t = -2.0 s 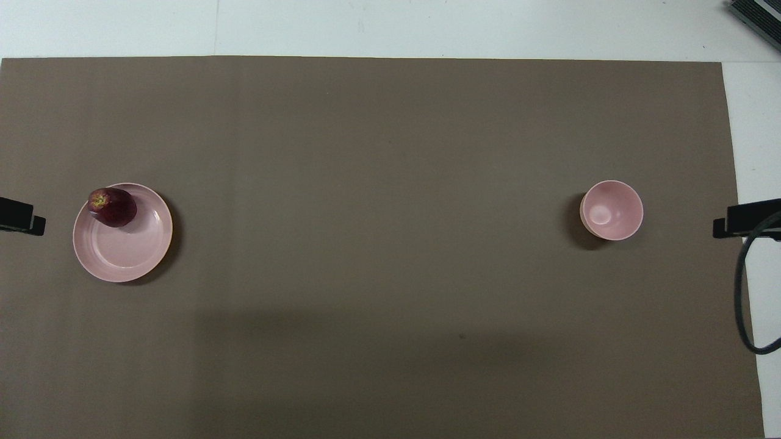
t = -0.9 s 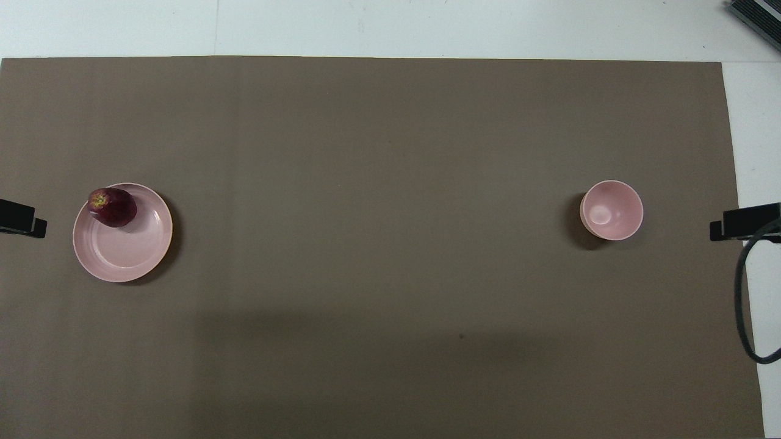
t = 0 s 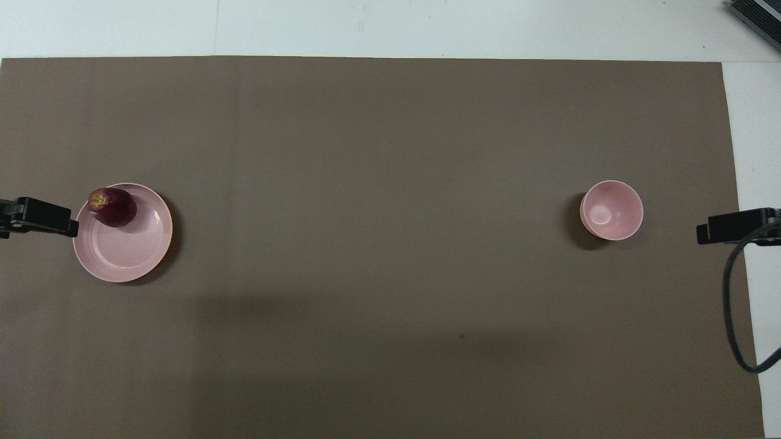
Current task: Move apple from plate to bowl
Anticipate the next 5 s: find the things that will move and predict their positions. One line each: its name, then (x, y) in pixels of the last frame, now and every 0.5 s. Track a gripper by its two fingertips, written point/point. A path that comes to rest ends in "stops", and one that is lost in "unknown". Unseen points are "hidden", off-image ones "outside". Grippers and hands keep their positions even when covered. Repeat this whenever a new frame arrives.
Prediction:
dark red apple: (112, 206) (112, 206) (112, 206) (112, 206) (112, 206) (113, 206) (115, 207) (117, 214) (113, 215) (111, 210) (127, 199)
robot's left gripper: (92, 224)/(33, 226) (84, 221)/(28, 225) (92, 215)/(41, 217) (123, 212)/(79, 214) (135, 216)/(92, 218) (138, 219)/(97, 220) (135, 220)/(102, 220) (130, 228)/(98, 230) (133, 219)/(101, 230) (134, 204)/(106, 221) (155, 197)/(126, 212)
robot's right gripper: (773, 239)/(701, 236) (773, 239)/(701, 237) (772, 239)/(701, 237) (772, 239)/(701, 237) (771, 239)/(700, 237) (771, 239)/(700, 237) (771, 240)/(700, 238) (772, 239)/(701, 239) (756, 240)/(692, 248) (711, 238)/(656, 245) (689, 233)/(651, 244)

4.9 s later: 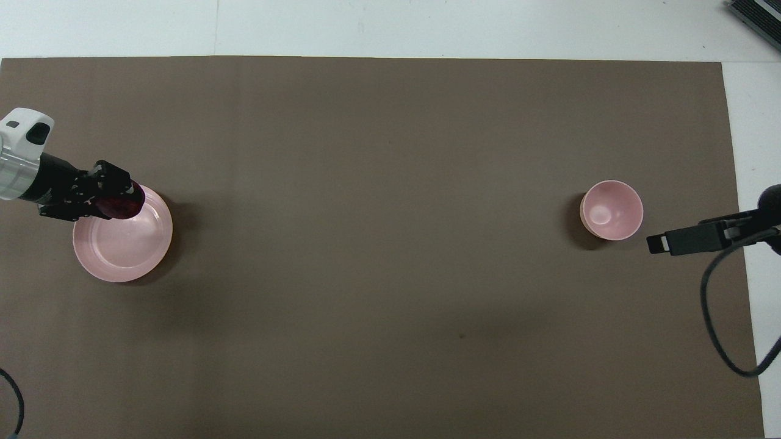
dark red apple: (120, 199) (154, 199) (198, 201) (242, 202) (382, 218) (474, 241) (549, 278) (583, 302) (591, 308) (597, 315) (597, 315)
robot's left gripper: (148, 199)/(119, 215) (173, 203)/(144, 218) (245, 201)/(219, 225) (314, 191)/(295, 226) (394, 205)/(375, 245) (492, 219)/(477, 265) (572, 261)/(557, 310) (602, 279)/(590, 330) (617, 293)/(604, 344) stops
robot's right gripper: (695, 235)/(652, 246) (681, 229)/(646, 241) (681, 229)/(646, 241) (669, 230)/(644, 239) (620, 229)/(612, 236) (596, 250)/(599, 260) (598, 278)/(608, 290) (598, 294)/(613, 301) (604, 294)/(620, 300) (601, 295)/(618, 304) (598, 296)/(615, 305)

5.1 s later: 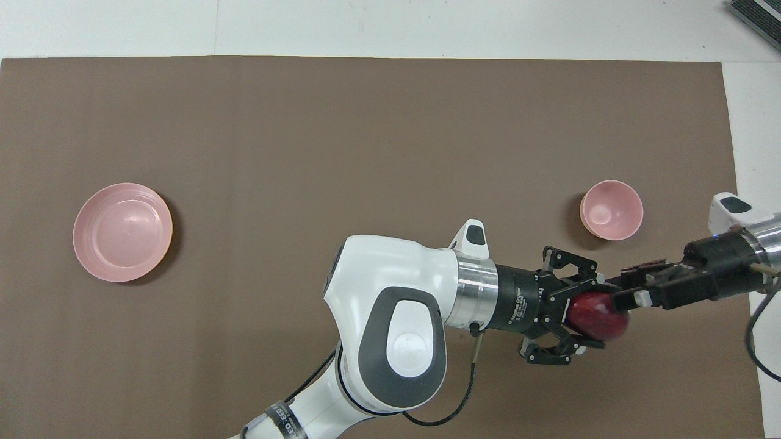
dark red apple: (597, 315) (597, 315) (598, 316) (598, 317) (597, 317) (599, 310) (609, 286) (616, 241) (621, 197) hidden hidden
robot's left gripper: (617, 292)/(604, 344) (617, 293)/(604, 344) (618, 294)/(604, 345) (617, 296)/(604, 347) (618, 290)/(602, 350) (585, 264)/(569, 330) (481, 259)/(449, 309) (395, 235)/(362, 276) (317, 210)/(282, 245) (254, 210)/(214, 241) (208, 225)/(158, 241)
robot's right gripper: (596, 294)/(612, 304) (586, 292)/(599, 303) (585, 298)/(599, 309) (584, 303)/(595, 313) (583, 305)/(593, 314) (583, 302)/(591, 311) (614, 279)/(607, 288) (623, 238)/(603, 252) (637, 187)/(610, 214) (629, 170)/(609, 202) (628, 177)/(610, 209)

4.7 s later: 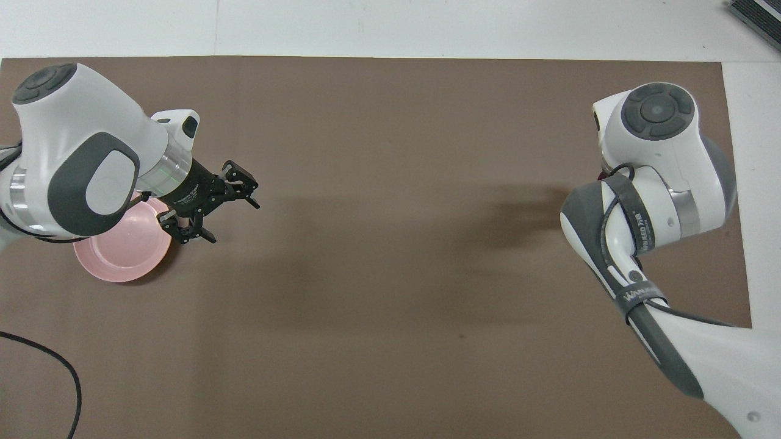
robot's left gripper: (245, 219)/(201, 247) (186, 229)/(133, 233) (133, 227)/(72, 221) (111, 258)/(41, 253) (87, 240)/(17, 240) (79, 220)/(12, 221) (58, 213)/outside (49, 218)/outside (54, 219)/outside (61, 219)/outside (54, 219)/outside
robot's right gripper: (629, 174)/(611, 206) (623, 181)/(607, 213) (620, 188)/(604, 219) (621, 191)/(605, 223) (622, 189)/(604, 225) (626, 182)/(601, 219) (627, 179)/(585, 203) (659, 179)/(606, 188) (755, 232)/(689, 234) outside/(721, 258) outside/(724, 247)

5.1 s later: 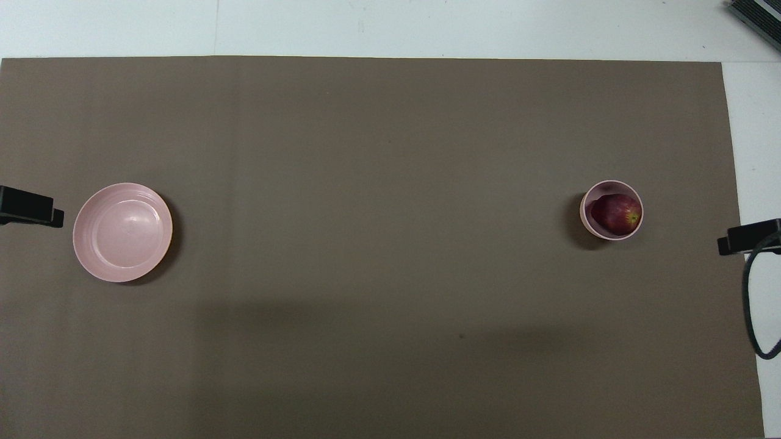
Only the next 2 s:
robot's right gripper: outside/(722, 244) outside/(728, 219) stops

